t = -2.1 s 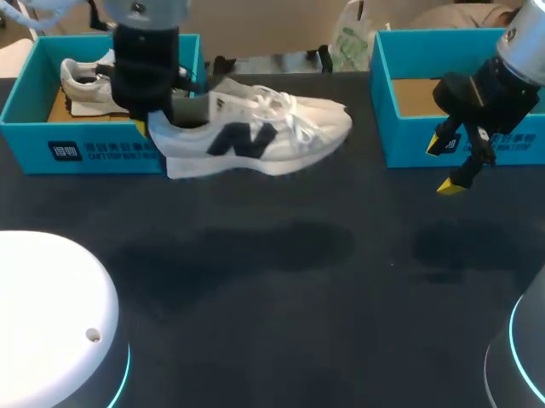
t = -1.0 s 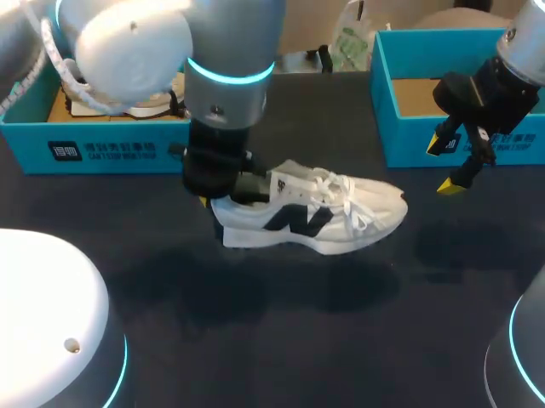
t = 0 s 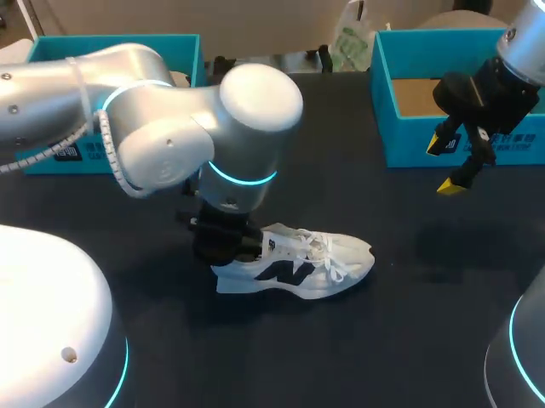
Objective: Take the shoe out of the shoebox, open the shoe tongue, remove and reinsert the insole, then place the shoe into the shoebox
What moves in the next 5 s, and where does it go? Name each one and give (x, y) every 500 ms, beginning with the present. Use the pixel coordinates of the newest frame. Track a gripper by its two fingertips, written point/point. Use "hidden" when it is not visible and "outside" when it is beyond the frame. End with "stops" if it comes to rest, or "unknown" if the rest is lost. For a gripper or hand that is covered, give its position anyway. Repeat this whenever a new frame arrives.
robot's left gripper: (211, 256)/(204, 255) (213, 261)/(206, 259) (234, 262)/(193, 256) (235, 248)/(185, 249) (210, 228)/(162, 244) (185, 215)/(142, 240) (183, 215)/(141, 242) (183, 215)/(140, 242) (162, 195)/(127, 228) (141, 198)/(115, 235) (133, 208)/(115, 247)

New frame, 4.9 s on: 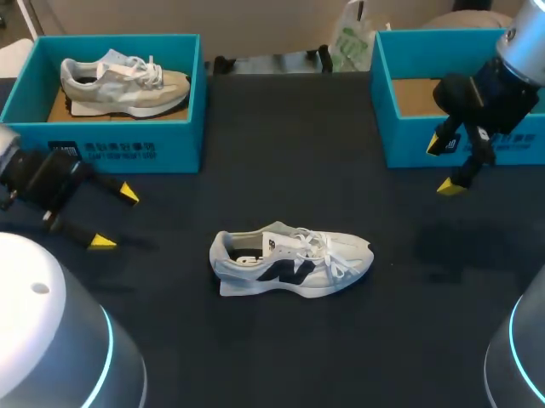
robot's left gripper: (136, 205)/(116, 244) (132, 221)/(121, 261) (139, 238)/(133, 278) (139, 239)/(132, 279) (154, 237)/(149, 276) (179, 241)/(176, 278) (199, 242)/(199, 278) (216, 245)/(214, 280) (226, 249)/(225, 284) (236, 249)/(236, 284) (243, 249)/(243, 284)

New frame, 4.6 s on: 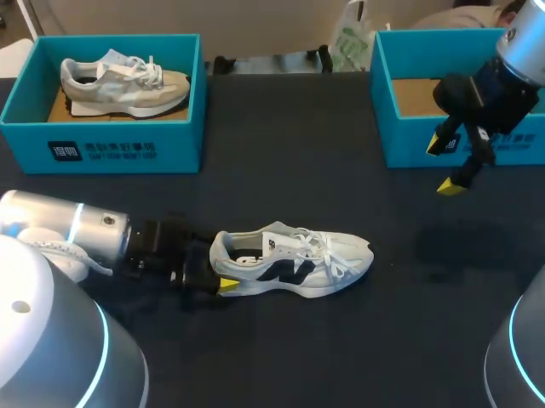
robot's right gripper: (443, 193)/(432, 158) (443, 193)/(432, 158) (443, 193)/(432, 158) (443, 193)/(432, 158) (435, 191)/(430, 157) (380, 180)/(402, 151) (326, 175)/(364, 154) (276, 189)/(321, 169) (252, 204)/(299, 184) (250, 202)/(298, 183) (257, 205)/(306, 199)

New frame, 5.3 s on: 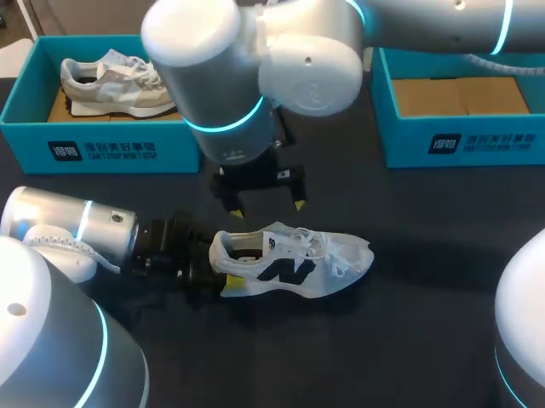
robot's right gripper: (246, 214)/(294, 207) (240, 238)/(287, 228) (245, 252)/(290, 241) (263, 257)/(305, 244) (285, 251)/(326, 238) (307, 232)/(319, 229) (328, 229)/(329, 228) (350, 232)/(352, 232) (359, 242)/(362, 242) (343, 243)/(376, 239) (326, 229)/(371, 220)

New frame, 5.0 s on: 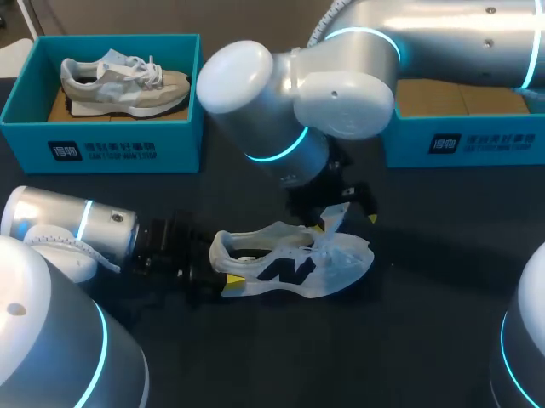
robot's right gripper: (326, 229)/(371, 220) (316, 209)/(362, 197) (278, 185)/(325, 165) (246, 189)/(283, 149) (257, 193)/(266, 165) (260, 196)/(260, 196) (264, 204)/(264, 204) (266, 224)/(266, 224) (267, 238)/(267, 238) (275, 250)/(275, 250) (275, 254)/(275, 252)

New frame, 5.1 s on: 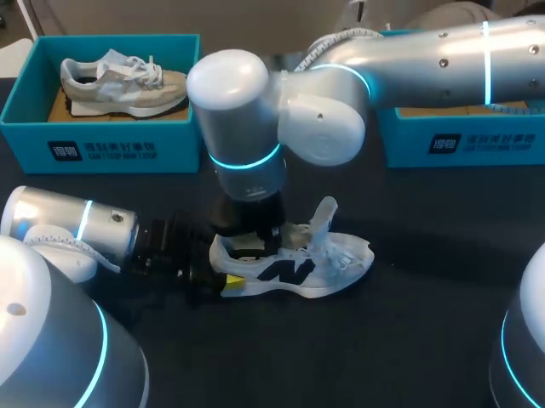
robot's right gripper: (276, 257)/(275, 250) (276, 256)/(274, 243) (272, 269)/(270, 254) (269, 270)/(269, 268) (283, 275)/(283, 274) (292, 255)/(292, 255) (283, 249)/(283, 249) (278, 258)/(278, 250) (278, 257)/(279, 241) (274, 267)/(274, 250) (276, 266)/(276, 265)

